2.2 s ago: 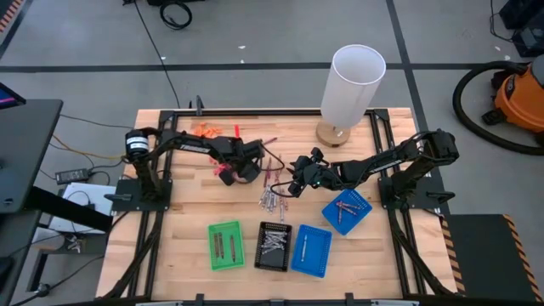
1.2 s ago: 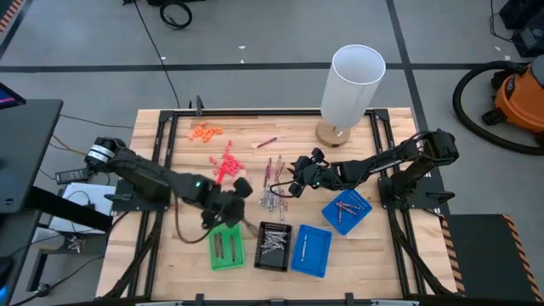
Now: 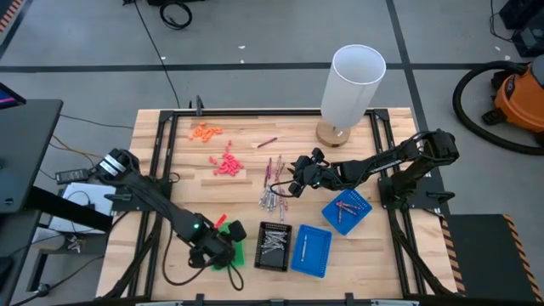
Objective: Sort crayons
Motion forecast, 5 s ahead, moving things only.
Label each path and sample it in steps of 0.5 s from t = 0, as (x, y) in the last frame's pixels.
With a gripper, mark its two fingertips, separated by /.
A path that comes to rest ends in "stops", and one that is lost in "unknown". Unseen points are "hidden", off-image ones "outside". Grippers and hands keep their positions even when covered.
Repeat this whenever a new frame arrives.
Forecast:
light blue crayon: (271, 201) (271, 201) (271, 201) (271, 201) (271, 201) (271, 201) (271, 201) (272, 202) (274, 205) (276, 208) (283, 214)
peach crayon: (285, 200) (285, 200) (285, 200) (285, 200) (285, 200) (285, 200) (285, 200) (286, 200) (289, 200) (293, 200) (296, 199)
robot's left gripper: (229, 248)/(229, 248) (229, 248)/(226, 250) (240, 228)/(234, 231) (253, 203)/(249, 210) (257, 186)/(258, 193) (263, 190)/(265, 196) (263, 190)/(265, 196) (260, 193)/(262, 197) (260, 194)/(260, 194) (267, 197)/(267, 198) (279, 210)/(279, 211)

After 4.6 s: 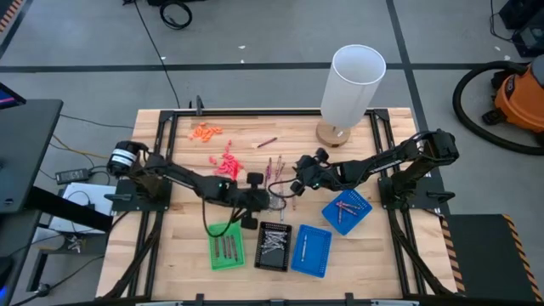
light blue crayon: (276, 208) (284, 216) (292, 224) (302, 237) (307, 247) (304, 250) (301, 252) (300, 251) (300, 249) stops
robot's left gripper: (268, 201)/(268, 201) (282, 213)/(282, 214) (289, 221)/(289, 222) (302, 233)/(302, 233) (308, 240)/(307, 240) (305, 245)/(305, 245) (302, 248)/(300, 249) (301, 249)/(299, 249) (302, 251)/(299, 251) (307, 247)/(303, 247) (309, 233)/(305, 235)
robot's right gripper: (293, 167)/(296, 163) (298, 166)/(301, 162) (310, 158)/(313, 155) (320, 149)/(324, 146) stops

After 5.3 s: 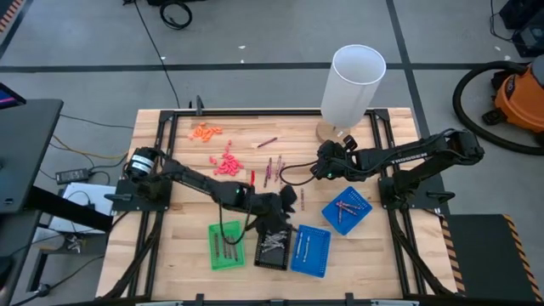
magenta crayon: (267, 142) (267, 142) (267, 142) (267, 142) (267, 142) (267, 142) (267, 142) (268, 143) (270, 144) (268, 153) (251, 193)
robot's left gripper: (295, 211)/(290, 216) (275, 187)/(273, 193) (261, 159)/(262, 165) (265, 141)/(267, 147) (267, 143)/(269, 149) (263, 137)/(266, 142) (262, 140)/(264, 145) (264, 147)/(264, 147) (266, 145)/(266, 145) (263, 148)/(263, 149) (246, 183)/(246, 184)
robot's right gripper: (320, 150)/(324, 147) (313, 159)/(317, 155) (308, 160)/(312, 156) (308, 159)/(311, 155) (307, 159)/(311, 155) (307, 158)/(310, 154) (305, 158)/(309, 154) (305, 158)/(309, 154) (305, 158)/(309, 154) (301, 160)/(304, 156) (301, 160)/(305, 156)

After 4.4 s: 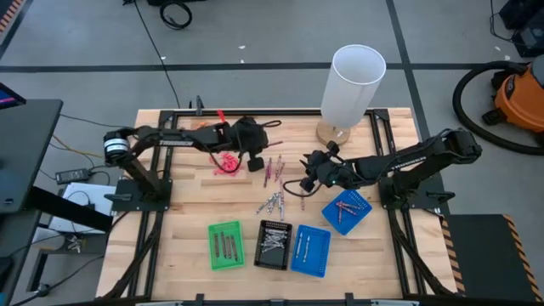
magenta crayon: (272, 144) (254, 185) (237, 225) (228, 243) (228, 246) (231, 249) (232, 245) (232, 239) stops
robot's left gripper: (267, 145)/(267, 145) (249, 173)/(249, 174) (230, 227)/(229, 228) (223, 237)/(223, 238) (224, 241)/(224, 241) (226, 240)/(223, 243) (228, 230)/(224, 238) (232, 218)/(228, 226) (235, 208)/(232, 216) (229, 198)/(227, 207) (225, 194)/(224, 202)
robot's right gripper: (300, 159)/(304, 155) (301, 160)/(304, 155) (302, 160)/(305, 156) (302, 160)/(305, 156) (302, 160)/(305, 156) (302, 160)/(305, 156) (301, 162)/(304, 158) (295, 186)/(297, 181) (299, 191)/(302, 187) (301, 196)/(304, 193) (301, 199)/(305, 196)

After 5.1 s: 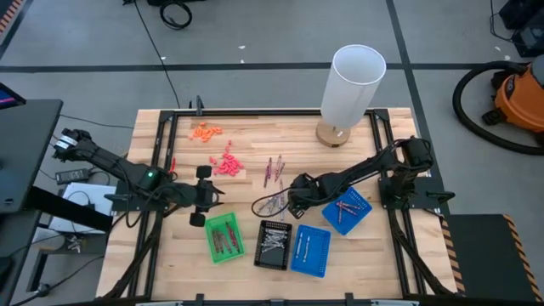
robot's right gripper: (301, 200)/(305, 197) (302, 199)/(304, 197) (300, 197)/(300, 196) (316, 201)/(317, 200) (342, 208)/(342, 206) (345, 211)/(344, 207) (299, 198)/(299, 194) (279, 182)/(281, 179) stops

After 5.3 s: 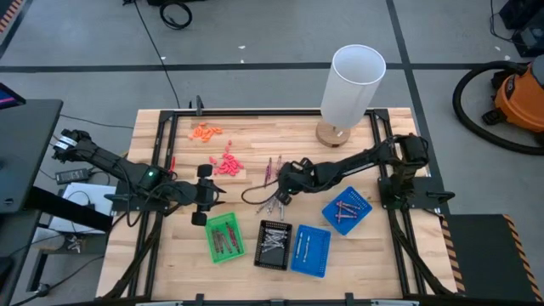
robot's right gripper: (284, 181)/(286, 178) (288, 192)/(288, 186) (289, 198)/(285, 192) (286, 198)/(281, 193) (292, 198)/(288, 192) (294, 198)/(293, 197) (292, 193)/(292, 192) (294, 198)/(294, 197) (317, 204)/(317, 203) (340, 207)/(340, 206) (348, 213)/(348, 212)

